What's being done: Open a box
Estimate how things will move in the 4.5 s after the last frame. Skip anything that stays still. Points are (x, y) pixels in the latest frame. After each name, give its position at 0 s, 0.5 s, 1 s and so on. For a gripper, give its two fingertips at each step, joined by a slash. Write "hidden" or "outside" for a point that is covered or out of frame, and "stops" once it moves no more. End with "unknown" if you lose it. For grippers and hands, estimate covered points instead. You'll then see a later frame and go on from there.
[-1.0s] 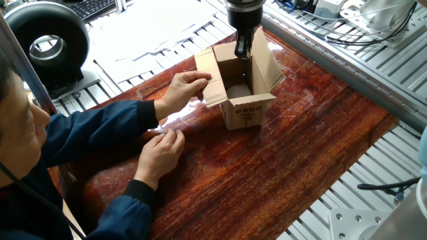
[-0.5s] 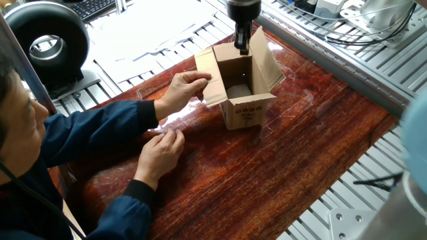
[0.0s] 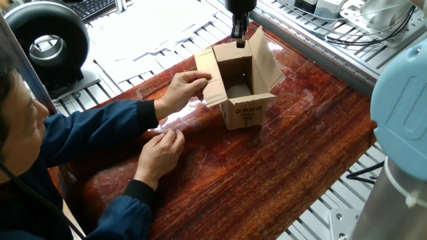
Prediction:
brown cardboard box: (240, 81) (240, 81) (240, 80) (240, 76) (238, 74) (238, 72) (238, 72) (238, 74) stops
gripper: (240, 47)/(240, 47) (235, 60)/(235, 60) (234, 66)/(234, 65) (236, 52)/(236, 52) (240, 36)/(240, 36) (238, 25)/(238, 25) (230, 26)/(230, 25) (226, 34)/(226, 33) (225, 40)/(225, 39) (230, 40)/(230, 39)

